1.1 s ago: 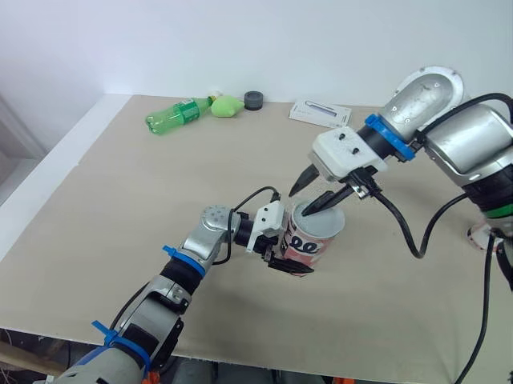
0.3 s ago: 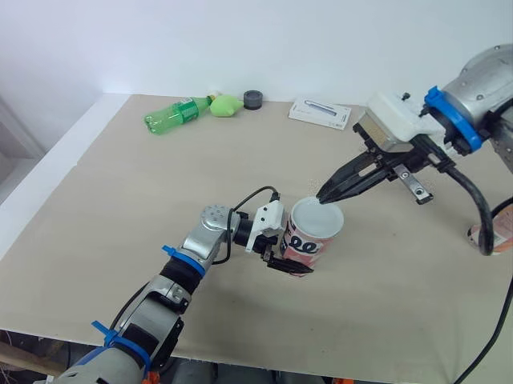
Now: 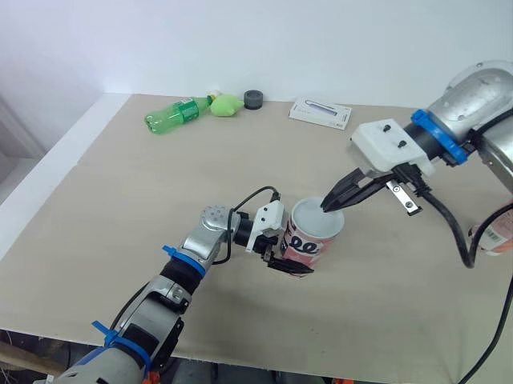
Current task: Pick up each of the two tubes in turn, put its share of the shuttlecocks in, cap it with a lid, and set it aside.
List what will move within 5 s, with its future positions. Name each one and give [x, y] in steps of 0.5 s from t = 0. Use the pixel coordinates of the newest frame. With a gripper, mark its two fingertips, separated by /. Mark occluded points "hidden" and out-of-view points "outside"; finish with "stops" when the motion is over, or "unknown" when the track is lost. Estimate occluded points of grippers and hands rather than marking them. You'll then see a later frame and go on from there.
pink shuttlecock tube: [310, 236] [310, 236] [310, 237] [310, 238] [311, 238] [305, 236] [303, 238] [301, 240] [294, 239] [287, 237] [284, 234]
white round lid: [317, 218] [318, 218] [318, 218] [318, 219] [318, 220] [311, 219] [309, 221] [307, 222] [300, 221] [292, 219] [286, 215]
left gripper: [314, 270]/[313, 232] [315, 270]/[313, 232] [315, 271]/[313, 232] [315, 271]/[314, 232] [316, 273]/[314, 234] [311, 270]/[309, 231] [271, 274]/[271, 233] [231, 277]/[232, 234] [219, 281]/[219, 236] [214, 285]/[211, 238] [216, 281]/[213, 236]
right gripper: [323, 211]/[321, 206] [322, 216]/[319, 211] [322, 217]/[318, 212] [323, 218]/[319, 213] [329, 206]/[325, 201] [361, 258]/[360, 252] [342, 274]/[346, 255] [324, 290]/[333, 258] [301, 283]/[312, 249] [277, 269]/[289, 237] [275, 263]/[285, 235]

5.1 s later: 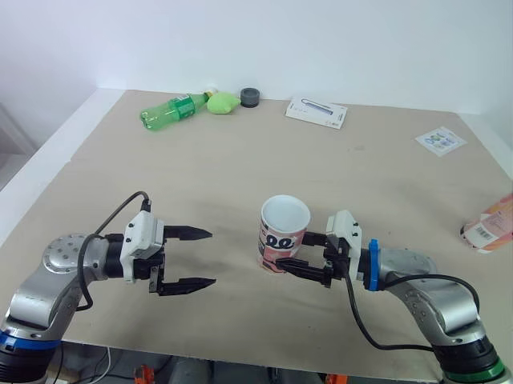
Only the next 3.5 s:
pink shuttlecock tube: [283, 234] [342, 209] [423, 199] [460, 204] [461, 205] [464, 208] stops
white round lid: [285, 214] [354, 185] [441, 178] [481, 180] [485, 182] [491, 186] stops
left gripper: [216, 281]/[213, 235] [236, 274]/[233, 229] [262, 261]/[260, 218] [277, 250]/[270, 214] [278, 246]/[269, 210] stops
right gripper: [275, 262]/[285, 235] [324, 238]/[340, 218] [394, 218]/[419, 211] [430, 218]/[455, 213] [428, 217]/[455, 213] [432, 219]/[458, 215] [421, 230]/[453, 231] [403, 262]/[433, 264]

